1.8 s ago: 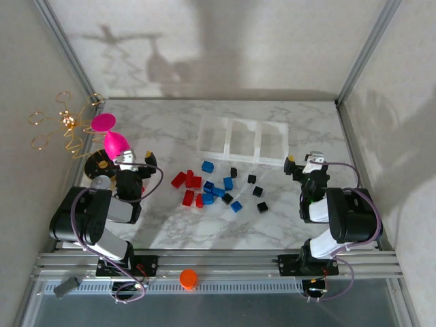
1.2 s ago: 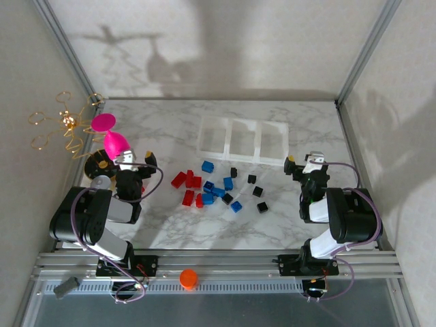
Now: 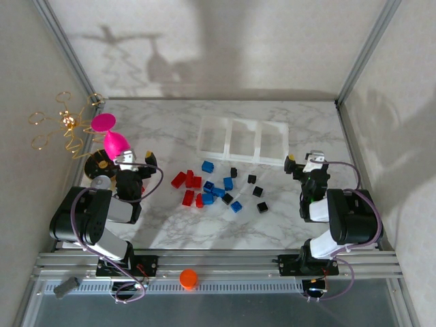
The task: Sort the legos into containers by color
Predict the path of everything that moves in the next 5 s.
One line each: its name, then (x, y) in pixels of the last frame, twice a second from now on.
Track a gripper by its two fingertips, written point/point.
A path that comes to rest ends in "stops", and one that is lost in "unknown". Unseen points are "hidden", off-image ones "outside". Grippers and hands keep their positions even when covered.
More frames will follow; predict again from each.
pink plastic goblet: (112, 137) (108, 133) (104, 129) (106, 135) (107, 137) stops
robot's left gripper: (124, 157)/(147, 153) (121, 147)/(145, 141) (128, 148)/(151, 143) (143, 152)/(165, 148) (154, 161)/(174, 156) (179, 163)/(199, 161) (191, 159)/(213, 161) (187, 157)/(209, 158) (174, 157)/(197, 152) (173, 161)/(196, 157) (173, 164)/(197, 160)
robot's right gripper: (292, 155)/(316, 158) (300, 145)/(324, 151) (304, 143)/(324, 156) (304, 143)/(323, 156) (292, 145)/(311, 157) (259, 168)/(281, 172) (245, 177)/(263, 178) (247, 177)/(256, 177) (241, 167)/(248, 166) (217, 138)/(223, 137) (207, 134)/(218, 130)

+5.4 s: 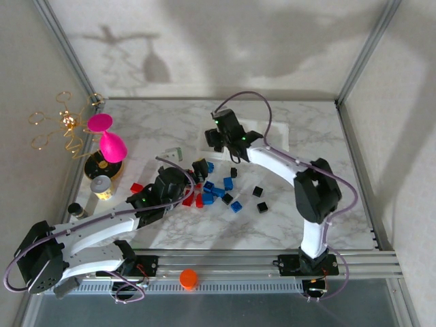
black lego brick: (234, 172) hidden hidden hidden hidden hidden hidden hidden hidden (208, 140) (208, 140)
robot's left gripper: (178, 162)/(202, 159) (188, 173)/(211, 172) (191, 176)/(214, 176) (190, 177)/(213, 175) (189, 176)/(213, 174) (186, 165)/(210, 162) (176, 158)/(199, 153) (177, 159)/(200, 154) (186, 164)/(208, 162) (196, 178)/(218, 179) (200, 183)/(222, 184)
robot's right gripper: (211, 134)/(226, 130) (227, 166)/(243, 163) (229, 172)/(242, 171) (230, 169)/(237, 169) (233, 167)/(238, 166) (223, 142)/(227, 142) (208, 128)/(216, 126) (209, 131)/(221, 128) (228, 144)/(243, 142) (245, 176)/(262, 175) (251, 189)/(265, 190)

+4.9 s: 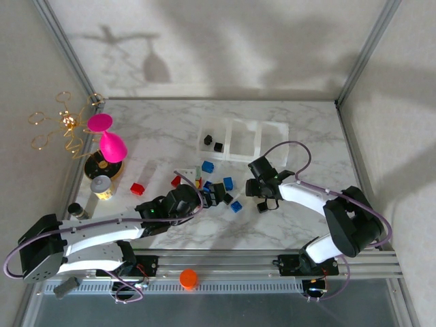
robot's left gripper: (199, 182)/(221, 183) (200, 183)/(222, 184) (197, 180)/(219, 180) (190, 172)/(213, 170) (180, 162)/(203, 157) (182, 161)/(204, 157) (188, 163)/(210, 161) (198, 175)/(220, 175) (199, 184)/(221, 185) (197, 183)/(220, 184) (194, 180)/(217, 180)
robot's right gripper: (251, 190)/(266, 191) (253, 190)/(262, 191) (249, 184)/(256, 184) (226, 152)/(233, 151) (208, 131)/(217, 130) (205, 130)/(219, 127) (224, 136)/(241, 135) (242, 174)/(259, 173) (253, 203)/(269, 203) (254, 208)/(264, 208) (253, 198)/(259, 197)

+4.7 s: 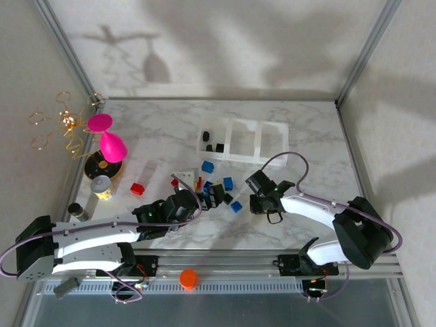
robot's left gripper: (197, 183)/(220, 184) (192, 178)/(215, 178) (180, 168)/(203, 165) (176, 165)/(199, 160) (179, 166)/(202, 162) (185, 174)/(207, 171) (181, 183)/(202, 179) (178, 186)/(199, 181) (176, 186)/(198, 181) (177, 185)/(198, 181) (178, 176)/(200, 172)
robot's right gripper: (255, 207)/(262, 207) (246, 184)/(252, 183) (216, 143)/(223, 142) (215, 129)/(227, 128) (218, 132)/(232, 130) (220, 166)/(235, 162) (225, 197)/(237, 191) (224, 203)/(236, 196) (223, 201)/(231, 196) (223, 194)/(230, 191) (215, 157)/(222, 155)

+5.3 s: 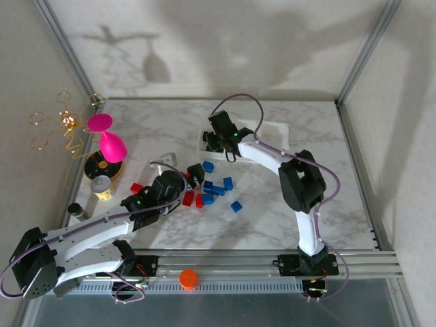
blue lego brick: (228, 183) (228, 183) (228, 183) (228, 183) hidden hidden hidden hidden (239, 141) stops
robot's left gripper: (176, 171)/(198, 165) (178, 170)/(199, 164) (185, 172)/(206, 167) (189, 180)/(209, 176) (188, 183)/(208, 178) (187, 183)/(208, 178) (187, 183)/(208, 178) (188, 172)/(210, 167) (189, 165)/(210, 160) (191, 163)/(212, 159) (194, 170)/(216, 167)
robot's right gripper: (213, 139)/(220, 137) (210, 131)/(221, 128) (218, 138)/(232, 135) (227, 170)/(242, 168) (223, 182)/(237, 180) (224, 181)/(234, 180) (225, 173)/(232, 173) (238, 141)/(245, 141) (240, 134)/(248, 134) (238, 130)/(249, 130) (237, 151)/(252, 150)

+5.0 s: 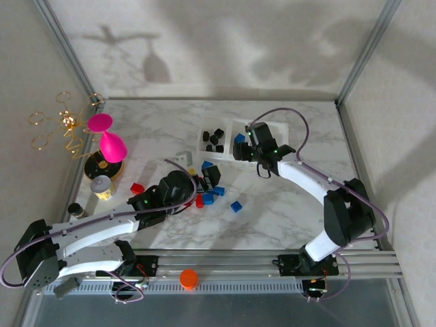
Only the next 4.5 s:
blue lego brick: (236, 206) hidden hidden hidden hidden hidden hidden hidden (249, 150) (249, 150)
robot's left gripper: (194, 169)/(216, 167) (188, 185)/(209, 181) (183, 190)/(204, 185) (182, 189)/(202, 184) (181, 189)/(201, 184) (178, 178)/(200, 173) (182, 165)/(204, 158) (182, 163)/(204, 157) (182, 162)/(203, 156) (175, 171)/(196, 165)
robot's right gripper: (238, 150)/(252, 149) (231, 194)/(247, 190) (232, 210)/(247, 204) (234, 208)/(244, 204) (233, 204)/(240, 202) (234, 168)/(241, 167) (238, 135)/(244, 135) (235, 135)/(247, 134) (230, 139)/(245, 138) (217, 172)/(233, 168)

